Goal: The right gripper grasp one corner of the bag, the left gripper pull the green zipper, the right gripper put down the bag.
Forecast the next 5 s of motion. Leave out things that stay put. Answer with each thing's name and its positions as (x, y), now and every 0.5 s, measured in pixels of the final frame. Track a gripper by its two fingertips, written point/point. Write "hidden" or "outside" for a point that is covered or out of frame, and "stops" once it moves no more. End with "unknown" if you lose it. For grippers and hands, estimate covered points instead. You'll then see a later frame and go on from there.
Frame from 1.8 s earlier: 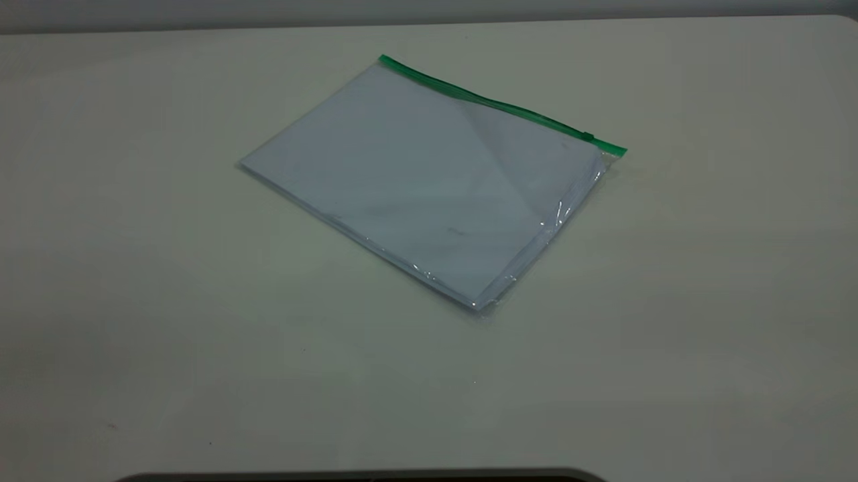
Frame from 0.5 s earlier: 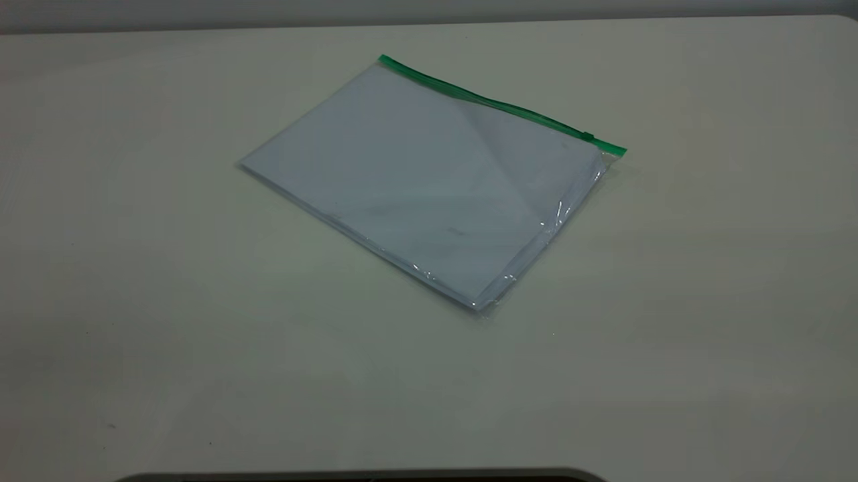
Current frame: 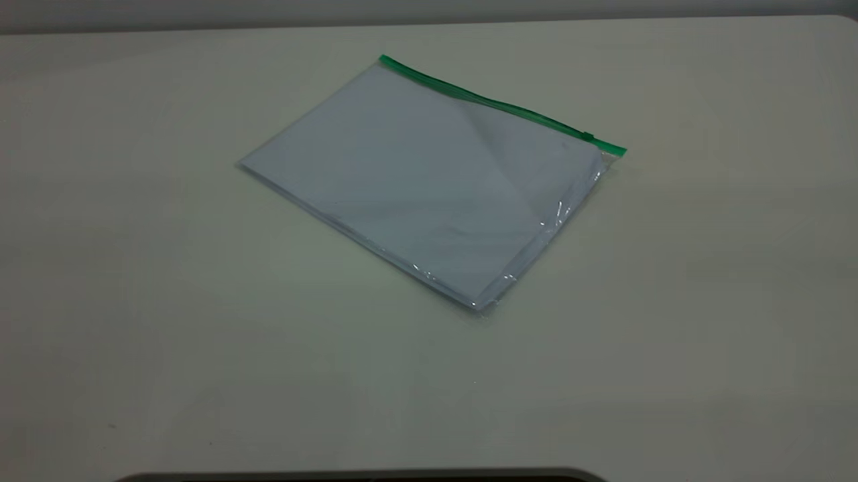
clear bag with green zipper: (432, 177) (432, 177) (432, 177) (432, 177) (432, 177) (432, 177) (432, 177) (429, 174) (402, 179) (324, 214) (249, 224)
robot's left gripper: outside outside outside outside outside outside outside outside outside outside (276, 31)/(281, 60)
robot's right gripper: outside outside outside (681, 104)/(729, 105) (632, 107)/(663, 120) (611, 146)/(637, 161) (593, 155)/(615, 172) (573, 153)/(586, 163) (543, 132)/(544, 132) (437, 138)/(437, 137) (355, 129)/(356, 129)

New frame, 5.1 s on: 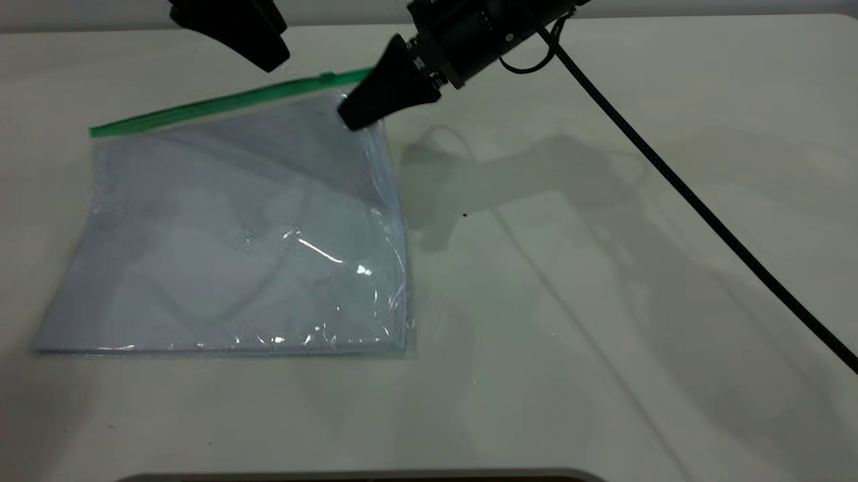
clear bag with green zipper: (239, 224) (235, 223) (231, 221) (236, 219) (253, 213) (275, 206) (319, 194) (350, 194) (382, 194) (398, 199) (395, 205)
robot's left gripper: (279, 34)/(282, 64) (300, 54)/(301, 84) (310, 61)/(311, 78) (312, 72)/(313, 82) (312, 77)/(312, 80) (300, 79)/(300, 82) (238, 87)/(239, 90) (165, 86)/(167, 88) (162, 88)/(163, 90) (168, 71)/(184, 80) outside
robot's right gripper: (346, 119)/(346, 119) (317, 106)/(317, 106) (317, 106)/(317, 106) (318, 108)/(319, 108) (319, 108)/(320, 108) (377, 70)/(378, 70) (430, 43)/(431, 43) (459, 35)/(460, 36) (492, 44)/(493, 45) (512, 50)/(531, 54) outside

